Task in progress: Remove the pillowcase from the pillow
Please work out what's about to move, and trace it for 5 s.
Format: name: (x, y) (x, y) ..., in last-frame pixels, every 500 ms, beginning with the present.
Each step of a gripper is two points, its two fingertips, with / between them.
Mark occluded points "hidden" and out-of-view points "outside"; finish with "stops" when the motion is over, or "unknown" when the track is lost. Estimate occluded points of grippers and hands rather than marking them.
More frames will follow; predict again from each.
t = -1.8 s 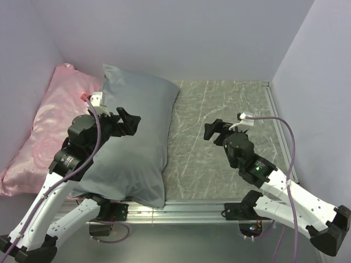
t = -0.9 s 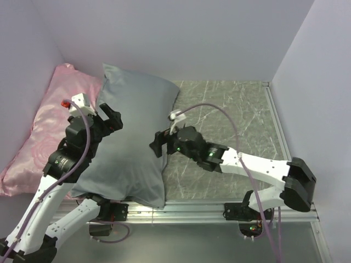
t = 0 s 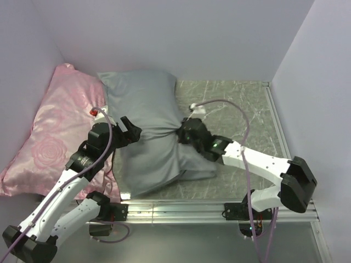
grey pillowcase: (152, 130) (164, 126) stops
robot's left gripper: (124, 135)/(140, 129) (153, 138)/(168, 141) (160, 148)/(172, 152) (166, 136)/(167, 136) (169, 131)/(169, 131) (161, 146)/(179, 155) (169, 156)/(186, 168) (168, 149)/(185, 158) (164, 152)/(164, 152) (161, 146)/(161, 146) (161, 144)/(161, 144)
robot's right gripper: (177, 132)/(177, 132) (192, 124)/(198, 125) (194, 122)/(208, 124) (197, 148)/(209, 148) (195, 161)/(207, 160) (192, 163)/(201, 162) (195, 145)/(195, 145) (192, 139)/(192, 139) (192, 137)/(194, 137) (188, 162)/(193, 160) (170, 176)/(177, 174)

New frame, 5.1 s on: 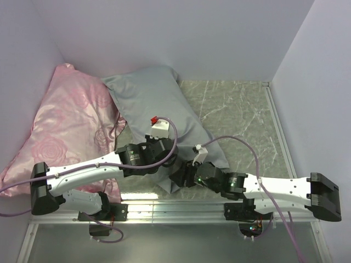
grey pillowcase: (163, 125) (163, 125) (163, 125) (170, 122) (173, 119) (176, 116) (182, 114) (186, 112) (187, 112) stops
white pillow: hidden hidden hidden (171, 118) (173, 116) (176, 114) (181, 112) (185, 110) stops
robot's left gripper: (161, 144)/(161, 144) (160, 147)/(160, 147) (161, 148)/(161, 148) (160, 143)/(169, 144) (155, 138)/(173, 142) (158, 143)/(158, 144) (164, 150)/(164, 150) (163, 158)/(163, 158) (171, 147)/(171, 147) (163, 152)/(173, 154) (165, 142)/(178, 149)
robot's right gripper: (170, 176)/(178, 174) (175, 167)/(186, 169) (174, 164)/(183, 166) (187, 151)/(187, 151) (199, 134)/(199, 134) (197, 129)/(197, 129) (206, 127)/(206, 127) (211, 118)/(211, 118) (214, 123)/(214, 123) (211, 116)/(211, 116) (206, 110)/(206, 110)

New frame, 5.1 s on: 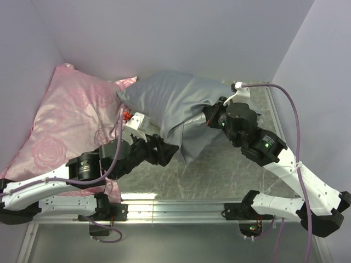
grey pillowcase: (188, 109) (183, 107) (183, 107) (182, 108) (191, 117) (193, 118) (193, 117) (192, 117) (192, 115) (194, 110) (194, 107)
white pillow: (186, 107) (182, 106) (182, 106) (181, 107) (190, 115) (191, 116) (191, 115) (191, 115) (191, 114) (192, 109) (192, 106)
robot's left gripper: (164, 140)/(179, 147) (174, 150)/(193, 155) (172, 148)/(172, 148) (160, 145)/(160, 145) (160, 137)/(160, 137) (159, 135)/(160, 135) (152, 129)/(165, 130) (164, 124)/(164, 124) (157, 106)/(157, 106) (164, 134)/(167, 133) (153, 140)/(163, 142)
robot's right gripper: (205, 109)/(205, 109) (198, 107)/(198, 107) (198, 107)/(198, 107) (196, 109)/(196, 109) (213, 118)/(213, 118) (216, 125)/(216, 125) (220, 125)/(220, 125) (215, 126)/(215, 126) (213, 127)/(213, 127) (200, 110)/(200, 110) (198, 96)/(198, 96)

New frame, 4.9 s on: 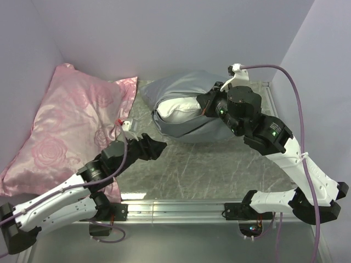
grey pillowcase: (194, 107) (193, 106) (193, 107) (193, 108) (193, 109) (191, 109) (190, 108) (187, 102) (185, 97) stops
white pillow: (192, 106) (191, 105) (191, 106) (191, 107) (191, 108) (189, 108) (189, 108) (186, 101) (184, 97) stops
robot's left gripper: (155, 141)/(166, 143) (143, 110)/(156, 115) (170, 99)/(182, 108) (177, 105)/(187, 114) (181, 111)/(193, 125) (178, 109)/(194, 121) (179, 105)/(197, 118) (187, 104)/(188, 104) (174, 94)/(175, 95) (174, 96)/(175, 96) (170, 97)/(170, 98)
robot's right gripper: (199, 97)/(199, 97) (196, 95)/(196, 95) (194, 98)/(194, 98) (194, 101)/(194, 101) (195, 103)/(195, 103) (190, 108)/(190, 108) (192, 107)/(192, 107) (189, 103)/(197, 103) (215, 104)/(231, 105) (207, 117)/(222, 117) (238, 108)/(238, 108)

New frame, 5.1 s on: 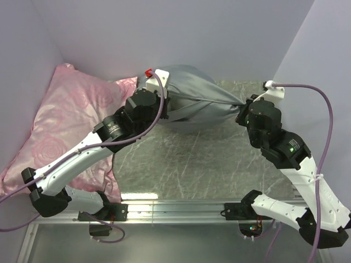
grey pillowcase: (185, 99) (184, 98) (186, 98) (186, 97) (184, 97) (176, 103) (168, 110) (167, 120) stops
white pillow: (183, 98) (182, 98) (183, 98) (183, 97) (181, 97) (175, 103) (168, 110) (167, 118) stops
robot's left gripper: (167, 98)/(168, 98) (165, 97)/(165, 97) (168, 95)/(168, 95) (168, 93)/(168, 94) (163, 97)/(163, 97) (164, 109)/(164, 109) (156, 129)/(156, 129) (155, 138)/(155, 138) (154, 139)/(155, 140) stops
robot's right gripper: (242, 106)/(242, 106) (233, 107)/(244, 109) (219, 110)/(234, 112) (235, 110)/(235, 110) (248, 102)/(248, 102) (223, 112)/(223, 112) (223, 109)/(233, 114) (190, 118)/(203, 113) (177, 115)/(180, 113) (170, 108)/(180, 103) (176, 124)/(186, 115)

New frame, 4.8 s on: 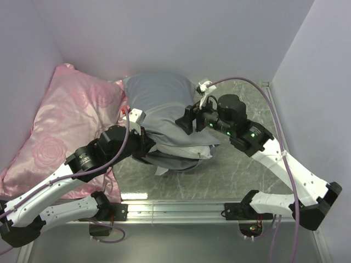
grey pillowcase: (167, 121) (167, 121) (166, 116) (163, 114) (174, 119) (179, 116) (179, 109) (178, 107) (175, 107) (175, 113) (169, 115)
white pillow: (167, 119) (167, 119) (167, 119) (167, 121) (177, 114) (181, 103) (180, 93) (180, 90) (179, 89) (178, 92) (171, 90)
robot's left gripper: (154, 141)/(154, 141) (154, 141)/(154, 141) (157, 146)/(157, 146) (159, 152)/(160, 152) (161, 107)/(161, 107) (159, 77)/(159, 77) (159, 50)/(159, 50) (157, 46)/(157, 46) (158, 47)/(158, 47) (159, 49)/(159, 49) (141, 45)/(141, 44)
robot's right gripper: (175, 121)/(187, 112) (176, 124)/(181, 120) (175, 100)/(175, 100) (176, 100)/(176, 100) (188, 82)/(188, 82) (195, 71)/(202, 72) (215, 51)/(231, 57) (221, 76)/(236, 80) (184, 95)/(189, 96) (190, 114)/(190, 114) (186, 125)/(186, 125)

